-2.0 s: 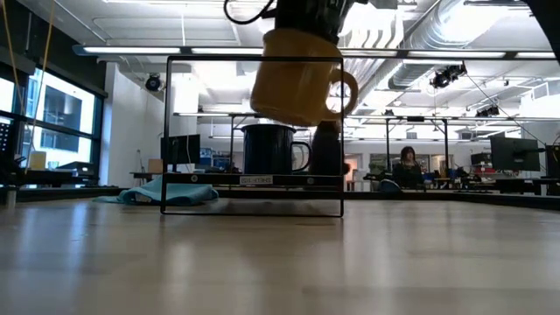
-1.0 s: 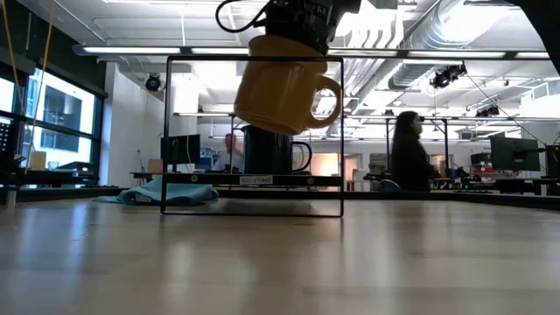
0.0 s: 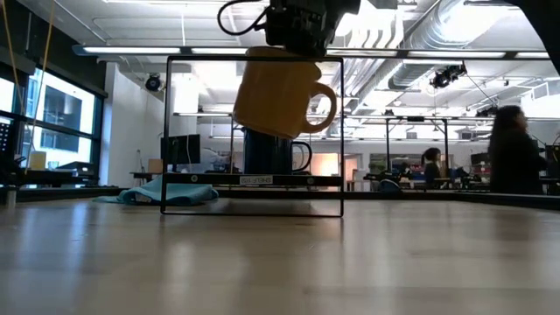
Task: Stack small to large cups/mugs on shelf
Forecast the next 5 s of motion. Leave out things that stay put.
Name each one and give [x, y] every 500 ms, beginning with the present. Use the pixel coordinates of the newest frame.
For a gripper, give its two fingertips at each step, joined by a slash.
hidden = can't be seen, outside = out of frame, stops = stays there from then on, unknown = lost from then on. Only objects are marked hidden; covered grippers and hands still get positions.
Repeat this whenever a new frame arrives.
large yellow mug: [279, 93] [279, 98] [278, 104] [277, 109] [277, 113] [276, 112] [271, 112] [270, 120] [272, 126] [273, 131] [276, 134]
robot's right gripper: [281, 88]/[281, 88] [280, 97]/[280, 97] [279, 100]/[279, 100] [277, 105]/[277, 105] [277, 107]/[277, 107] [277, 107]/[277, 107] [272, 105]/[272, 105] [272, 113]/[272, 113] [271, 121]/[271, 121] [263, 119]/[263, 119] [269, 126]/[269, 126]

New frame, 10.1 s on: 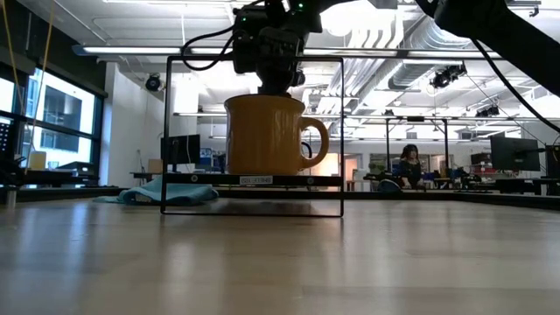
robot's right gripper: [262, 117]/[263, 123] [264, 107]/[265, 113] [269, 67]/[269, 74] outside outside outside outside outside outside outside outside

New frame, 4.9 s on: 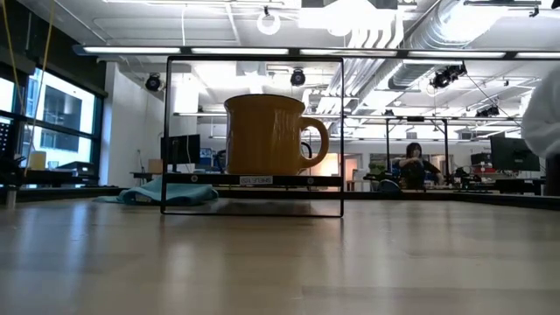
robot's left gripper: outside outside outside outside outside outside outside outside outside outside [177, 9]/outside

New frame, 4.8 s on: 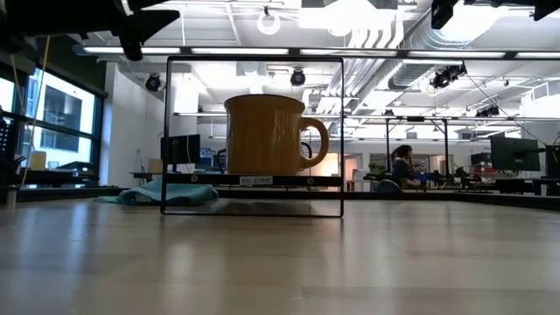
robot's left gripper: [180, 7]/outside [156, 7]/outside outside outside [140, 13]/[133, 2] [145, 21]/[137, 8] [144, 22]/[135, 9] [149, 57]/[139, 45] [151, 78]/[141, 68] [148, 106]/[135, 93] [144, 56]/[129, 45]
robot's right gripper: outside outside outside outside outside outside outside outside outside outside outside/[399, 1]

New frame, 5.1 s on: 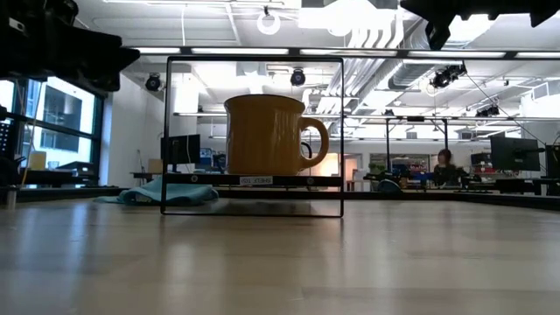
robot's left gripper: [143, 54]/[128, 44] [145, 68]/[131, 61] stops
robot's right gripper: outside/[399, 4] outside/[399, 5] outside/[399, 5] [396, 10]/[392, 20] outside/[389, 9] outside outside outside outside outside outside

